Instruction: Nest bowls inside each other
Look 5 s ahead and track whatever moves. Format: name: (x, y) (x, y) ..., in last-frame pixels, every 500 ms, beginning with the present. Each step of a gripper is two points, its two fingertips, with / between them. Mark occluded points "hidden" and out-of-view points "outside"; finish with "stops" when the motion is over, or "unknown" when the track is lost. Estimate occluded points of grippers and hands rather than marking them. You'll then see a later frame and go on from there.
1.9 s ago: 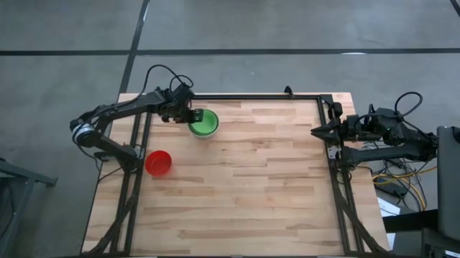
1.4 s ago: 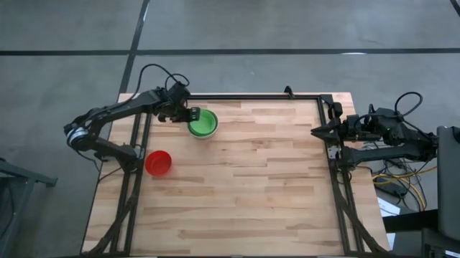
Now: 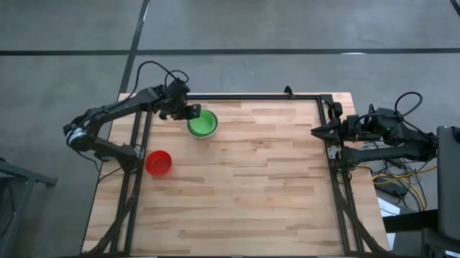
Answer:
robot's left gripper: (189, 117)/(194, 116) (190, 117)/(195, 117) (192, 123)/(196, 123) (183, 124)/(188, 124) (173, 133)/(178, 133) (168, 144)/(173, 144) (169, 158)/(174, 157) (169, 158)/(174, 156) (170, 158)/(175, 157) (170, 160)/(175, 159) (173, 160)/(176, 160)

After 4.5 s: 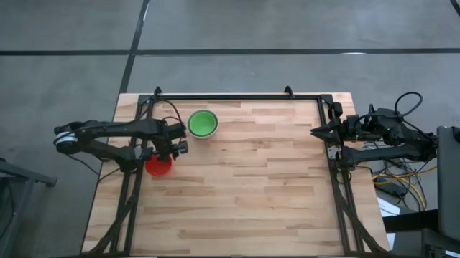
red bowl: (158, 163) (160, 163) (161, 163) (162, 161) (165, 155) (168, 149) (168, 138) (169, 130) (173, 121) (183, 113) (188, 113)
robot's left gripper: (170, 160)/(175, 159) (173, 160)/(176, 160) (174, 160)/(175, 160) (176, 160)/(176, 160) (179, 154)/(179, 154) (179, 146)/(179, 146) (177, 136)/(177, 136) (178, 127)/(178, 127) (183, 121)/(183, 121) (192, 114)/(192, 114) (197, 113)/(198, 113)

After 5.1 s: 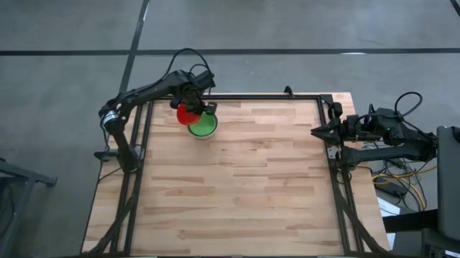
red bowl: (189, 113) (190, 114) (197, 114) (200, 119) (201, 124) stops
robot's left gripper: (198, 113)/(198, 114) (199, 114)/(200, 114) (205, 113)/(206, 113) (208, 118)/(208, 118) (210, 123)/(210, 123) (209, 123)/(209, 123) (207, 120)/(207, 120) (207, 122)/(208, 122) stops

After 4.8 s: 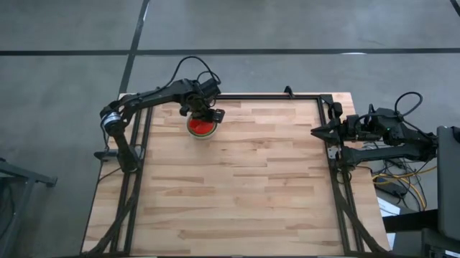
robot's left gripper: (206, 120)/(211, 121) (208, 121)/(210, 122) (207, 123)/(209, 124) (207, 123)/(210, 124) (206, 120)/(212, 122) (211, 110)/(217, 112) (220, 99)/(225, 103) (231, 93)/(236, 98) (221, 94)/(225, 100) (203, 103)/(206, 108) (190, 112)/(193, 118)

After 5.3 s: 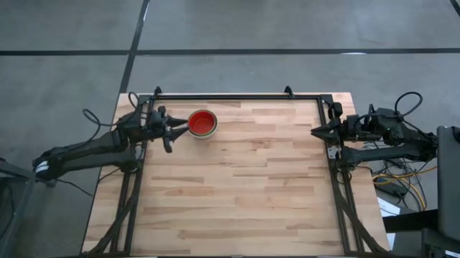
robot's left gripper: (187, 119)/(189, 125) (184, 129)/(185, 135) (184, 134)/(185, 140) (186, 140)/(186, 146) stops

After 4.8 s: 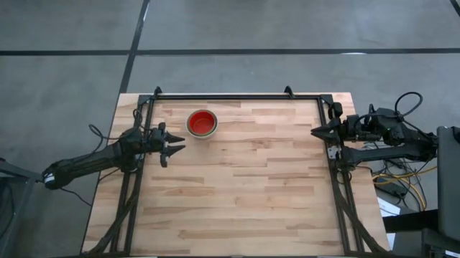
robot's right gripper: (311, 134)/(311, 132) (311, 134)/(311, 132) (311, 134)/(311, 132) (311, 134)/(311, 132) (311, 133)/(311, 131) (313, 133)/(313, 131) (316, 132)/(316, 130) (325, 131)/(325, 129) (321, 133)/(320, 131) (314, 135)/(314, 133) (307, 138)/(307, 137)

